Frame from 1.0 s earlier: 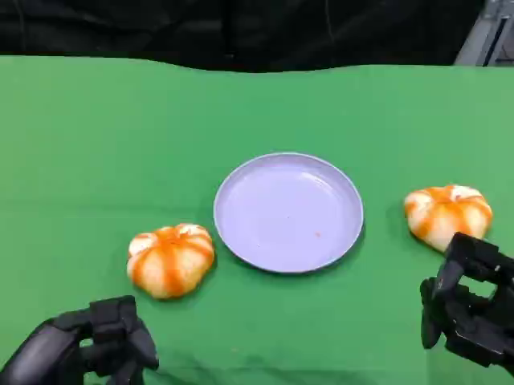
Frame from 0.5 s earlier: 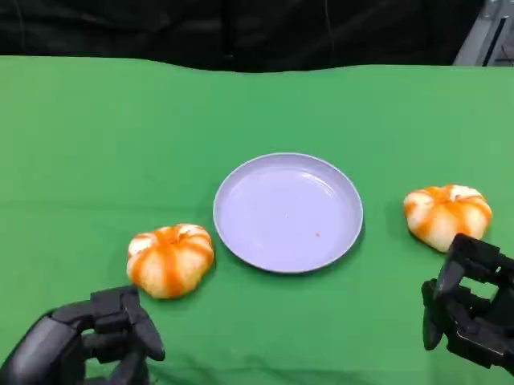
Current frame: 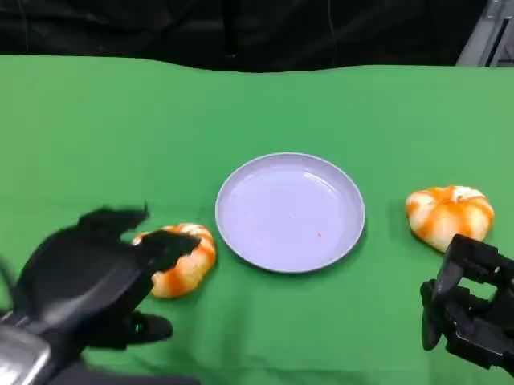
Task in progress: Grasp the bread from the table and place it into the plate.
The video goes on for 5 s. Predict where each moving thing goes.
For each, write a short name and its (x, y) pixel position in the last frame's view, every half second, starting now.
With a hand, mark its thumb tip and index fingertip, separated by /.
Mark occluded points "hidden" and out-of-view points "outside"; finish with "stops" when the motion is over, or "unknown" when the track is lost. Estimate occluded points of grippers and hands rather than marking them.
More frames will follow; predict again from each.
orange striped bread roll: (170, 261) (170, 261) (168, 252) (165, 242) (163, 233) (178, 159) (247, 143) (287, 162) (281, 169) (276, 150) (274, 143)
left robot hand: (170, 329)/(198, 241) (171, 310)/(202, 233) (178, 288)/(201, 228) (184, 266)/(201, 222) (191, 245)/(201, 217) (210, 175)/(216, 156) (278, 165)/(286, 143) (311, 197)/(324, 167) (297, 228)/(314, 175) (293, 235)/(309, 154) (292, 239)/(308, 146)
right robot hand: (427, 286)/(429, 348) (427, 294)/(429, 355) (427, 295)/(429, 356) (427, 295)/(429, 356) (427, 295)/(430, 357) (427, 294)/(430, 356) (425, 294)/(426, 355) (420, 296)/(420, 357) stops

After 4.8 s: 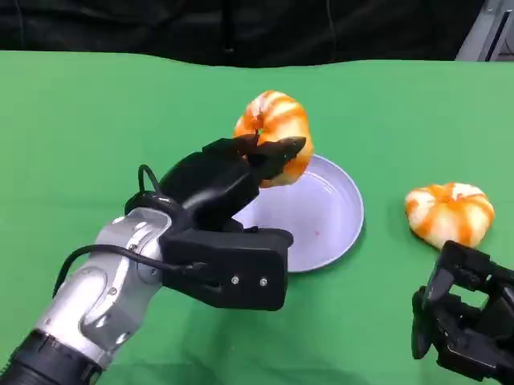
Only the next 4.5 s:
orange striped bread roll: (273, 139) (276, 150) (278, 227) (277, 233) stops
left robot hand: (291, 239)/(305, 141) (294, 239)/(312, 152) (297, 246)/(318, 153) (295, 246)/(317, 149) (268, 225)/(297, 181) (199, 253)/(226, 266) (119, 334)/(135, 366) (105, 354)/(125, 382) stops

